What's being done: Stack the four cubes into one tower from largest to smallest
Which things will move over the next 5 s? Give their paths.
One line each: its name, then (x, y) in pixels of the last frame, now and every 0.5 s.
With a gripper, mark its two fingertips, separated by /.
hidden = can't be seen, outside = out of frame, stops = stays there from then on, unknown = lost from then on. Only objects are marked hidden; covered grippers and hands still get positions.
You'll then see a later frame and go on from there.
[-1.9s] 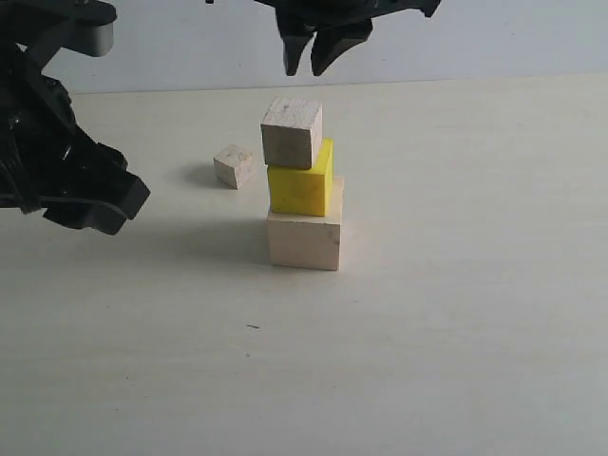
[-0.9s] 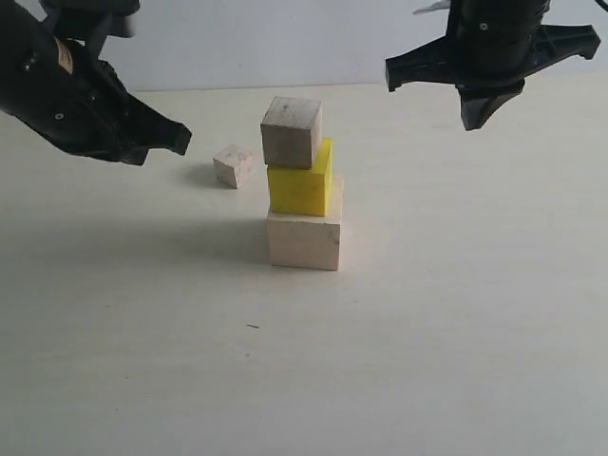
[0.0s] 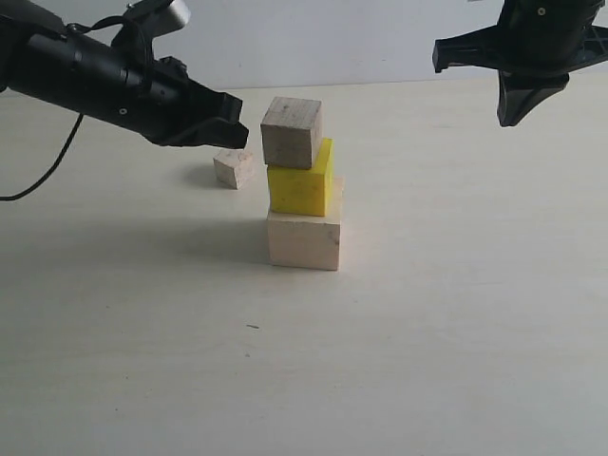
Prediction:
robot's left gripper: (247, 140)/(248, 140) (257, 140)/(258, 140) (265, 143)/(265, 143) (265, 138)/(266, 138) (272, 147)/(272, 147) (274, 136)/(275, 136) (219, 158)/(219, 158) stops
robot's right gripper: (502, 122)/(502, 122) (502, 122)/(502, 122) (497, 124)/(497, 124) (496, 124)/(497, 124) (494, 125)/(494, 125) (492, 125)/(492, 125) (400, 189)/(400, 189) (358, 186)/(358, 186) (380, 169)/(380, 169) (351, 188)/(351, 189) (350, 193)/(351, 193)

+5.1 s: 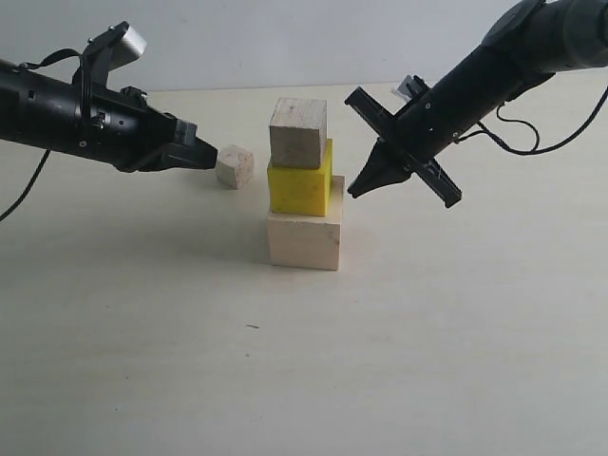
large pale wooden cube: (306, 225) (295, 223) stops
yellow cube: (300, 178) (287, 177) stops
medium wooden cube: (298, 133) (283, 133) stops
robot's left gripper: (217, 159)/(217, 159) (216, 159)/(216, 159) (209, 180)/(210, 180) (209, 180)/(209, 180) (207, 179)/(208, 179) (189, 140)/(190, 140) (156, 114)/(201, 134) (202, 125)/(239, 145) (210, 134)/(247, 157) (211, 134)/(247, 158) (216, 150)/(245, 169)
robot's right gripper: (350, 194)/(350, 195) (331, 197)/(332, 197) (340, 214)/(340, 214) (332, 215)/(333, 216) (339, 207)/(339, 207) (457, 71)/(457, 71) (482, 14)/(482, 14) (481, 26)/(481, 26) stops

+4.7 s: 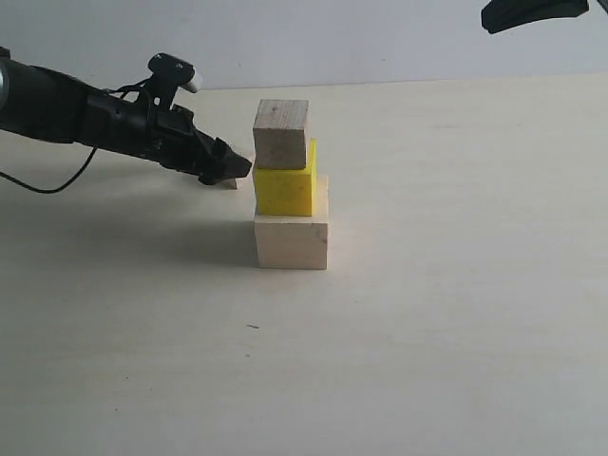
small wooden cube: (234, 166) (240, 166) (246, 166) (246, 166) (246, 166) (246, 166) (244, 166) (238, 162) stops
robot's left gripper: (213, 145)/(248, 169) (225, 155)/(236, 163) (226, 147)/(237, 154) (217, 111)/(252, 124) (230, 117)/(264, 129) (236, 138)/(269, 149) (231, 148)/(264, 160) (207, 149)/(241, 160) (222, 148)/(251, 164) (226, 150)/(245, 162) (224, 147)/(250, 171)

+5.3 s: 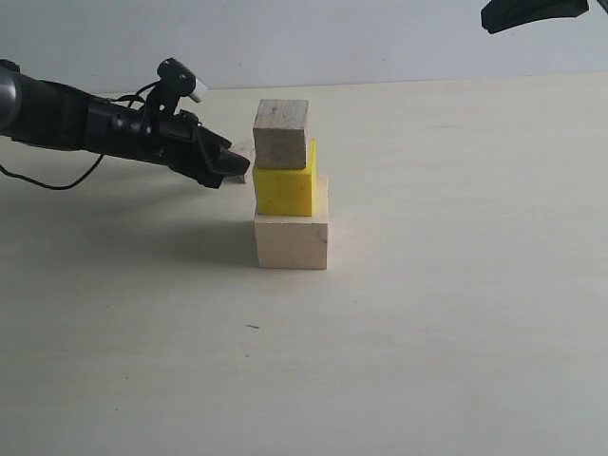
small wooden cube: (239, 161) (239, 161) (239, 161) (217, 139) (175, 66) (211, 56) (259, 35) (269, 59) (275, 65) (277, 68) (282, 86)
robot's left gripper: (228, 148)/(247, 168) (228, 146)/(252, 172) (231, 154)/(248, 172) (221, 153)/(236, 171) (153, 41)/(165, 63) (203, 39)/(205, 67) (254, 28)/(251, 64) (262, 44)/(259, 78) (268, 49)/(264, 83) (268, 50)/(265, 83) (272, 72)/(269, 103)

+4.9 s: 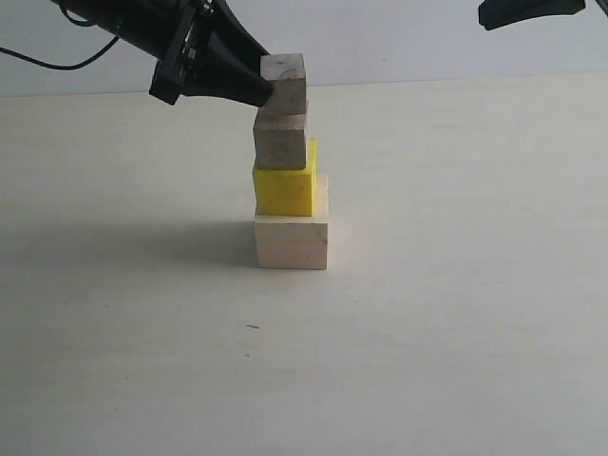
robot's left gripper: (274, 69)/(272, 100) (269, 76)/(266, 106) (274, 70)/(272, 100) (272, 73)/(270, 102) (272, 70)/(270, 105) (272, 41)/(271, 80) (228, 22)/(228, 23) (174, 63)/(175, 64) (176, 141)/(176, 141) (177, 193)/(177, 193) (179, 189)/(179, 190)
robot's right gripper: (478, 23)/(478, 23) (477, 26)/(477, 26) (476, 28)/(476, 28) (476, 28)/(476, 28) (476, 28)/(476, 28) (476, 28)/(476, 28) (466, 25)/(466, 25) (413, 66)/(414, 66) (413, 105)/(413, 105) (366, 178)/(366, 178) (345, 197)/(345, 197)

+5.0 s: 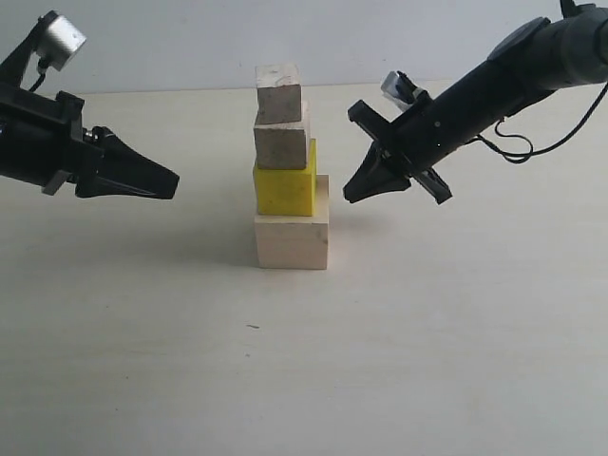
robot's left gripper: (179, 189)/(179, 190) (179, 189)/(179, 189) (178, 190)/(178, 190) (178, 190)/(178, 190) (176, 187)/(177, 188) (181, 130)/(182, 130) (213, 91)/(214, 91) (232, 99)/(232, 99) (234, 87)/(235, 87) (245, 95)/(246, 95) (245, 95)/(245, 95)
robot's right gripper: (345, 197)/(345, 197) (325, 205)/(325, 205) (333, 216)/(333, 216) (326, 220)/(326, 221) (328, 221)/(328, 221) (344, 128)/(344, 128) (315, 95)/(315, 95) (305, 101)/(305, 101) (303, 103)/(303, 103) (298, 98)/(298, 98) (298, 98)/(298, 98)

